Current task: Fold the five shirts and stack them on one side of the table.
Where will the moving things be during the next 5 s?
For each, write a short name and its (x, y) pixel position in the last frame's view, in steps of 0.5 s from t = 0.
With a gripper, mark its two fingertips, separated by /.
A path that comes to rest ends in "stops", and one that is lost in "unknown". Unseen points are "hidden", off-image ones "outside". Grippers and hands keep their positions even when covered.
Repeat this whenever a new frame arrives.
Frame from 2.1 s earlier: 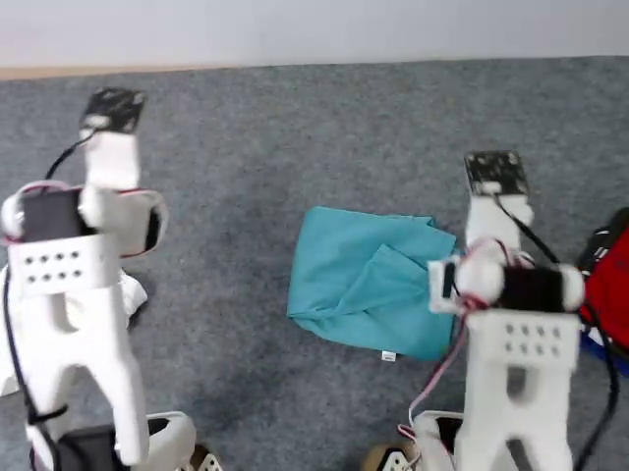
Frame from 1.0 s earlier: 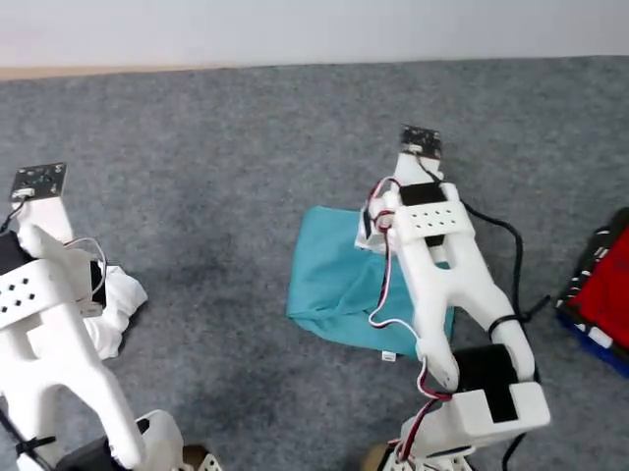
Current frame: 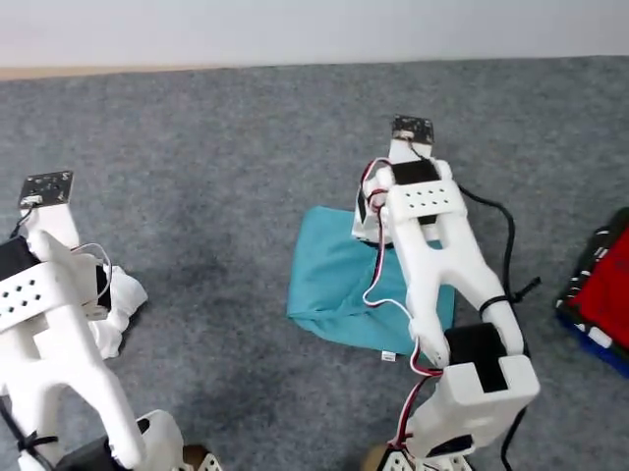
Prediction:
right gripper: (388, 249)/(418, 252) (395, 254)/(424, 257) (372, 264)/(401, 266) (380, 270)/(401, 272) (387, 277)/(401, 278) (408, 272)/(421, 275) (416, 294)/(431, 297) (416, 334)/(433, 335) (418, 297)/(444, 300) (429, 286)/(450, 290) (432, 276)/(450, 281)

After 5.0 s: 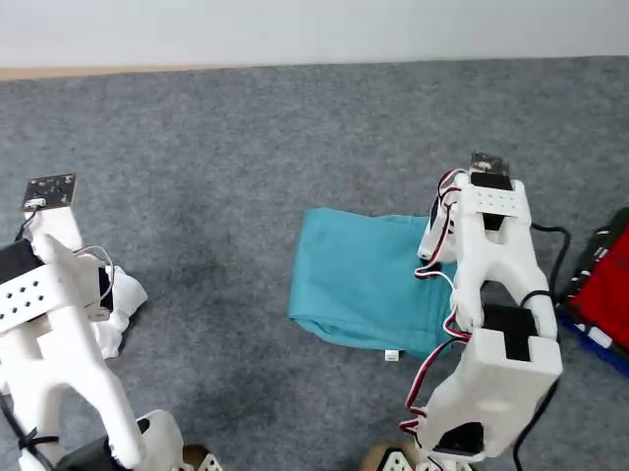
right gripper: (432, 276)/(450, 281) (423, 249)/(444, 255) (422, 261)/(436, 265) (425, 235)/(439, 238) (426, 235)/(454, 240) (403, 235)/(442, 238) (406, 221)/(449, 227) (402, 241)/(447, 242) (385, 272)/(441, 270) (386, 272)/(422, 267) (387, 270)/(414, 267)

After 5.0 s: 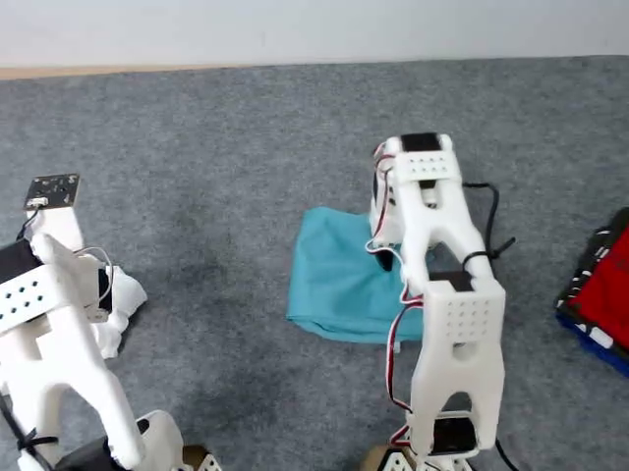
teal shirt: (372, 276) (429, 246) (441, 225) (443, 224) (443, 225) (443, 225) (443, 225) (443, 225) (446, 220) (451, 213) (538, 202)
right gripper: (387, 270)/(414, 267) (449, 229)/(469, 216) (459, 216)/(479, 196) (454, 195)/(487, 181) (445, 199)/(484, 198) (435, 209)/(478, 222) (426, 222)/(473, 245) (418, 240)/(470, 262) (424, 240)/(467, 258) (440, 227)/(464, 239) (541, 193)/(561, 206)

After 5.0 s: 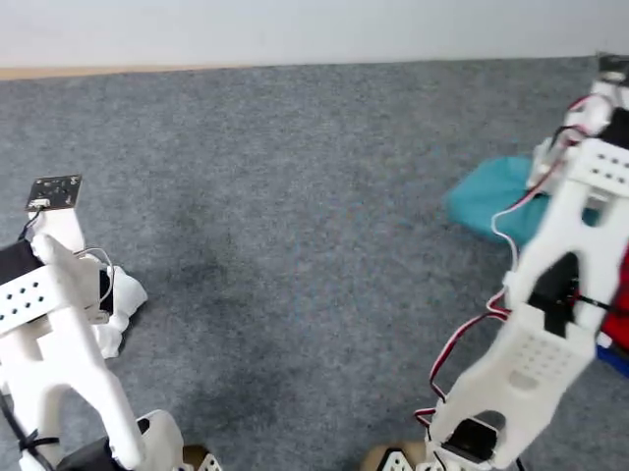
teal shirt: (538, 202) (614, 222) hidden hidden hidden hidden hidden hidden hidden hidden (627, 289)

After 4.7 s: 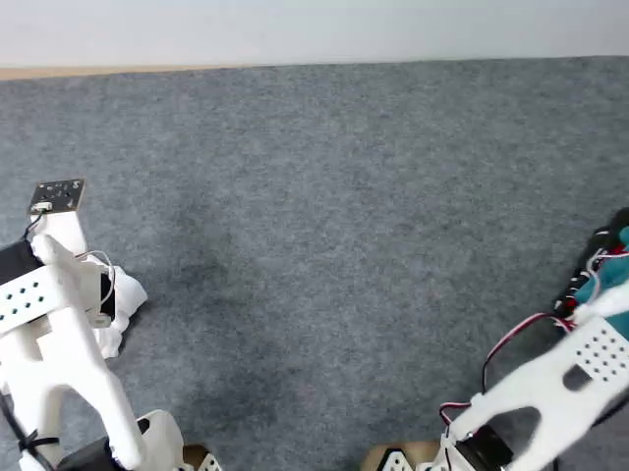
white shirt: (64, 319) (64, 319) (64, 319) (64, 319) (64, 319) (64, 319) (64, 319) (64, 319) (64, 319) (57, 312) (93, 235)
left gripper: (102, 327)/(86, 329) (102, 327)/(86, 329) (115, 322)/(99, 322) (117, 321)/(101, 320) (117, 321)/(101, 320) (108, 323)/(83, 317) (99, 324)/(65, 313) (89, 326)/(47, 310) (94, 332)/(53, 308) (65, 309)/(51, 301) (84, 163)/(68, 166)
right gripper: outside outside outside (603, 288)/(624, 302) (611, 270)/(627, 283) (583, 293)/(599, 303) (554, 317)/(570, 323) (526, 340)/(542, 343) stops

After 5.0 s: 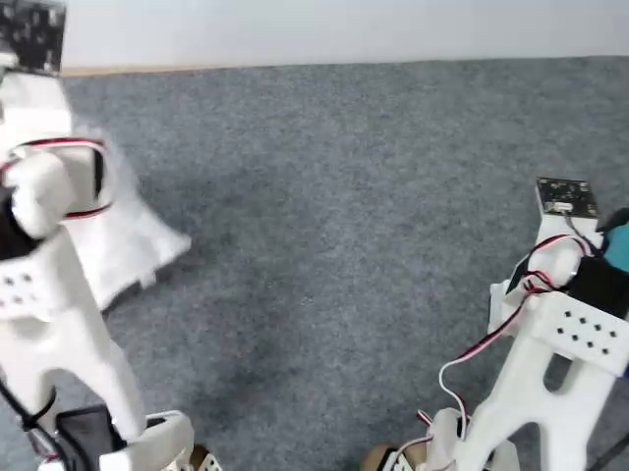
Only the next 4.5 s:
white shirt: (93, 235) (222, 214) (285, 209) (251, 228) (217, 247) (204, 254) (205, 251) stops
left gripper: (84, 163)/(68, 166) (187, 93)/(172, 93) (218, 72)/(201, 73) (141, 126)/(119, 130) (63, 180)/(37, 188) (64, 206)/(33, 211) (115, 214)/(80, 212) (167, 222)/(128, 213) (194, 233)/(151, 211) (178, 236)/(158, 224)
right gripper: (526, 340)/(542, 343) (526, 340)/(542, 343) (497, 341)/(513, 339) (424, 343)/(443, 329) (351, 346)/(373, 319) (326, 331)/(346, 305) (333, 306)/(349, 288) (339, 281)/(351, 271) stops

